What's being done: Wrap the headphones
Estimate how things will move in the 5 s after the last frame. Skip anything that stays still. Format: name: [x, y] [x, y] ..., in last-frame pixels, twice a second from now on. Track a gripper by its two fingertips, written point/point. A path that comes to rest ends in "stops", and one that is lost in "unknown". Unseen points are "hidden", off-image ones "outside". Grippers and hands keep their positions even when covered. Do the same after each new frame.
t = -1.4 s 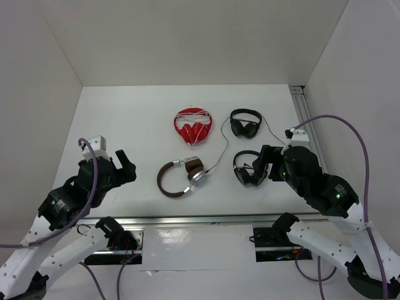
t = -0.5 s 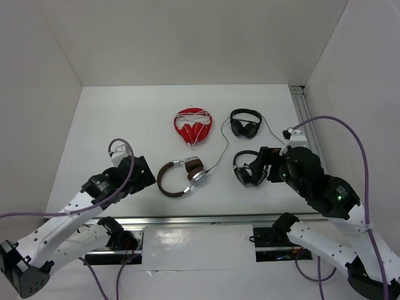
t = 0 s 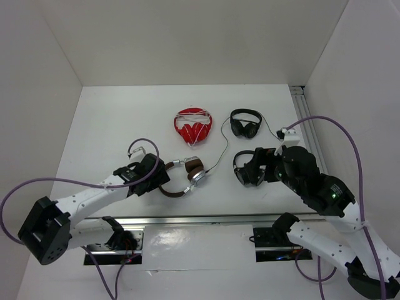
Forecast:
brown and silver wired headphones: [182, 177] [170, 161] [158, 144] [148, 127] [150, 122] [145, 124] [141, 128] [157, 143] [180, 168] [194, 194] [193, 188]
robot's left gripper: [148, 188]/[166, 178] [156, 190]/[162, 186] [153, 190]/[153, 190] [118, 135]/[118, 135] [116, 122]/[116, 122] [109, 125]/[109, 125] [107, 127]/[107, 127] [117, 130]/[117, 130] [160, 147]/[160, 147] [182, 167]/[182, 167] [179, 163]/[179, 163]
robot's right gripper: [245, 165]/[267, 163] [243, 165]/[265, 163] [241, 163]/[261, 160] [223, 169]/[236, 156] [216, 154]/[231, 140] [211, 154]/[220, 145] [212, 150]/[212, 150] [229, 142]/[229, 142] [214, 151]/[214, 151] [211, 159]/[211, 159] [211, 159]/[211, 159]

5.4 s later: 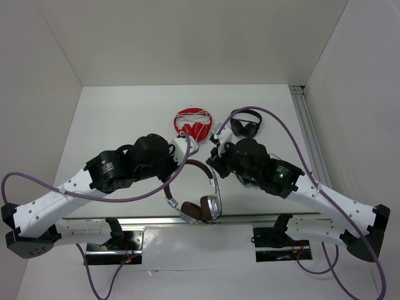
brown and silver wired headphones: [193, 192] [194, 192] [191, 183] [193, 186] [194, 189] [191, 189] [189, 188] [190, 169] [156, 133] [157, 117] [161, 112]
robot's left gripper: [179, 166]/[179, 166] [180, 167]/[180, 167] [173, 160]/[173, 160] [177, 162]/[177, 162] [180, 165]/[180, 165] [175, 162]/[175, 162] [173, 161]/[173, 161] [164, 149]/[164, 149] [126, 130]/[126, 130] [123, 122]/[123, 122] [127, 110]/[127, 110]
robot's right gripper: [207, 161]/[207, 161] [211, 158]/[211, 158] [219, 151]/[219, 151] [210, 155]/[210, 155] [207, 159]/[207, 159] [206, 161]/[207, 160] [196, 167]/[205, 157] [193, 156]/[202, 148] [193, 164]/[193, 164] [183, 183]/[183, 183] [176, 202]/[176, 202]

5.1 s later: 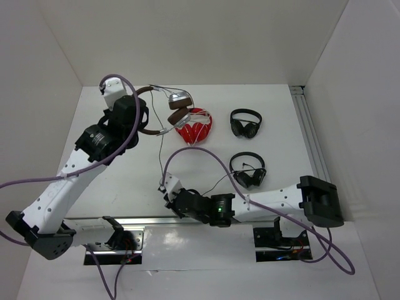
brown and silver wired headphones: [162, 111] [154, 125] [170, 141] [172, 163] [170, 133] [160, 128] [165, 148] [174, 169] [179, 170] [190, 171] [187, 181]
robot's left gripper: [130, 114]/[130, 114] [122, 130]/[122, 130] [145, 137]/[145, 137] [149, 161]/[149, 161] [145, 134]/[145, 134] [135, 140]/[135, 140] [136, 153]/[136, 153] [153, 169]/[153, 169] [152, 168]/[152, 168] [162, 167]/[162, 167] [161, 167]/[161, 167]
robot's right gripper: [168, 201]/[168, 201] [167, 200]/[167, 200] [172, 183]/[172, 183] [193, 164]/[193, 164] [181, 177]/[181, 177] [167, 193]/[167, 193] [162, 184]/[162, 184] [177, 146]/[177, 146] [195, 128]/[195, 128] [208, 114]/[208, 114] [201, 130]/[201, 130]

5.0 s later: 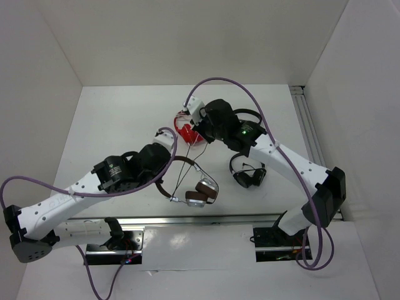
brown and silver wired headphones: [187, 181] [187, 174] [189, 169] [188, 166] [185, 153] [186, 150] [185, 148] [183, 147] [181, 150] [177, 144] [174, 142]
robot's left gripper: [161, 168]/[161, 168] [157, 162]/[157, 162] [158, 160]/[158, 160] [158, 154]/[158, 154] [152, 145]/[152, 145] [153, 143]/[153, 143] [152, 143]/[152, 143] [150, 143]/[150, 143] [148, 146]/[148, 146] [143, 142]/[143, 142] [141, 141]/[141, 141]
robot's right gripper: [200, 129]/[200, 129] [199, 128]/[199, 128] [200, 128]/[200, 128] [188, 144]/[190, 143] [181, 159]/[181, 159] [179, 164]/[180, 163] [178, 164]/[178, 164] [177, 168]/[178, 167] [175, 172]/[176, 171] [172, 179]/[174, 177] [173, 184]/[173, 184]

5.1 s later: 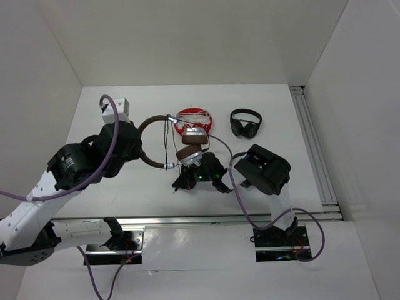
brown and silver wired headphones: [174, 142] [172, 134] [170, 135] [170, 153] [181, 175] [184, 192] [187, 207] [186, 205] [182, 193] [173, 173] [160, 144]
robot's left gripper: [140, 141]/[140, 141] [138, 137]/[138, 137] [136, 135]/[136, 135] [144, 155]/[144, 155] [156, 168]/[156, 168] [160, 181]/[160, 181] [168, 190]/[168, 190] [166, 185]/[166, 185] [158, 174]/[158, 174] [147, 163]/[147, 163] [133, 142]/[133, 142]
robot's right gripper: [173, 185]/[173, 185] [173, 198]/[173, 198] [169, 210]/[169, 210] [164, 208]/[164, 208] [176, 201]/[176, 201] [190, 187]/[190, 187] [202, 172]/[202, 172] [204, 172]/[204, 172] [202, 167]/[213, 155] [211, 157]/[231, 143] [219, 149]/[242, 141]

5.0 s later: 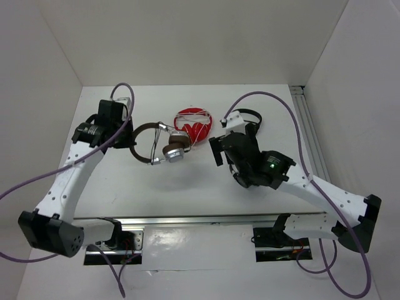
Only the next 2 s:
brown and silver wired headphones: [160, 143] [148, 131] [145, 127] [143, 124] [143, 124]
robot's left gripper: [133, 142]/[133, 142] [124, 133]/[124, 133] [123, 134]/[124, 133] [108, 126]/[123, 114] [93, 133]/[110, 119]
robot's right gripper: [219, 149]/[242, 141] [215, 166]/[236, 158] [218, 174]/[237, 166] [215, 173]/[234, 164] [229, 153]/[251, 147]

